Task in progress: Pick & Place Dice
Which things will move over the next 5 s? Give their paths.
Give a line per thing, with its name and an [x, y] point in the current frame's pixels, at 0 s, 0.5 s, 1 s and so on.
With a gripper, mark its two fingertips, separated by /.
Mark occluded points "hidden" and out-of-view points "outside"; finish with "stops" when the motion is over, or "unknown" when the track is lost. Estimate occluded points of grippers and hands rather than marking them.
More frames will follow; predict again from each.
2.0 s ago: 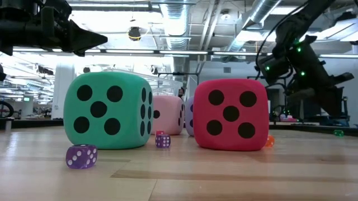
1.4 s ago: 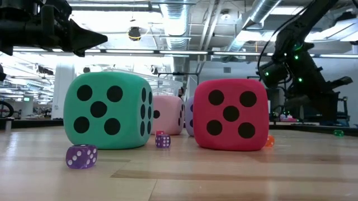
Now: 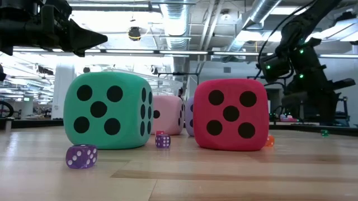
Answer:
small green die: [324, 133] [324, 133] [324, 133] [309, 133] [276, 132] stops
robot's right gripper: [330, 124]/[330, 124] [329, 129]/[329, 129] [334, 135]/[334, 135] [308, 133]/[308, 133] [295, 112]/[295, 112] [253, 95]/[254, 95] [257, 98]/[257, 98] [264, 105]/[264, 105] [270, 115]/[270, 115] [278, 119]/[278, 119] [275, 118]/[277, 119]

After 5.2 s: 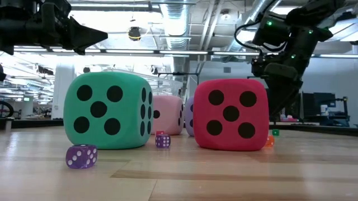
robot's right gripper: [267, 115]/[271, 117] [271, 124]/[274, 124] [272, 131]/[274, 129] [274, 137]/[276, 134] [274, 135]/[275, 134] [261, 116]/[262, 116] [207, 57]/[208, 59] [181, 38]/[181, 40] [164, 63]/[165, 63] [160, 73]/[162, 74] [160, 72]/[166, 74]

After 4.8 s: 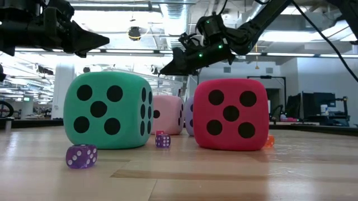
small green die: hidden [167, 73] [158, 52] [156, 43] [153, 40] [151, 37] [153, 44] [153, 43] [153, 42] [152, 43] [146, 45]
robot's right gripper: [160, 72]/[164, 73] [164, 71]/[171, 78] [156, 49]/[160, 60] [153, 41]/[156, 54] [151, 38]/[154, 51] [149, 35]/[153, 48] [151, 41]/[156, 54] [152, 42]/[156, 54] [152, 42]/[157, 54] [147, 48]/[152, 60] [137, 37]/[141, 50]

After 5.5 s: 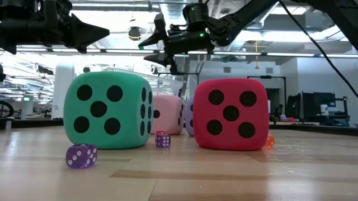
robot's left gripper: [110, 33]/[110, 33] [114, 46]/[114, 46] [129, 48]/[129, 48] [141, 47]/[141, 47] [140, 50]/[140, 50] [144, 52]/[144, 52] [132, 49]/[132, 49] [129, 52]/[129, 52] stops
robot's right gripper: [138, 44]/[143, 56] [137, 43]/[142, 56] [137, 43]/[141, 56] [137, 43]/[141, 56] [137, 43]/[141, 56] [139, 40]/[141, 54] [157, 23]/[157, 33] [194, 38]/[196, 45] [222, 53]/[224, 61] [222, 65]/[226, 72] [214, 53]/[217, 60]

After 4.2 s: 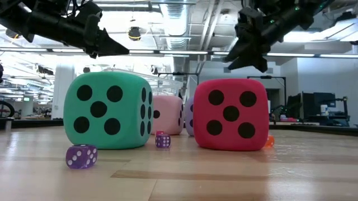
robot's left gripper: [129, 52]/[129, 52] [129, 52]/[129, 52] [130, 50]/[130, 50] [132, 40]/[132, 40] [129, 57]/[129, 57] [131, 47]/[131, 47] [132, 40]/[132, 40] [131, 41]/[131, 41] [132, 45]/[132, 45] [130, 38]/[130, 38] [117, 37]/[117, 37]
robot's right gripper: [226, 62]/[229, 69] [220, 63]/[224, 69] [212, 51]/[215, 58] [213, 55]/[217, 62] stops

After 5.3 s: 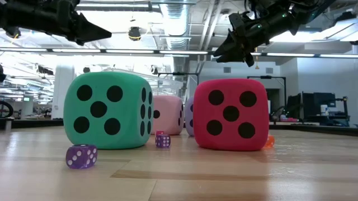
robot's left gripper: [111, 35]/[111, 35] [103, 36]/[103, 36] [97, 35]/[97, 35] [90, 31]/[90, 31] [92, 42]/[92, 42] [94, 54]/[94, 54] [95, 52]/[95, 52] [97, 53]/[97, 53] [99, 57]/[99, 57] stops

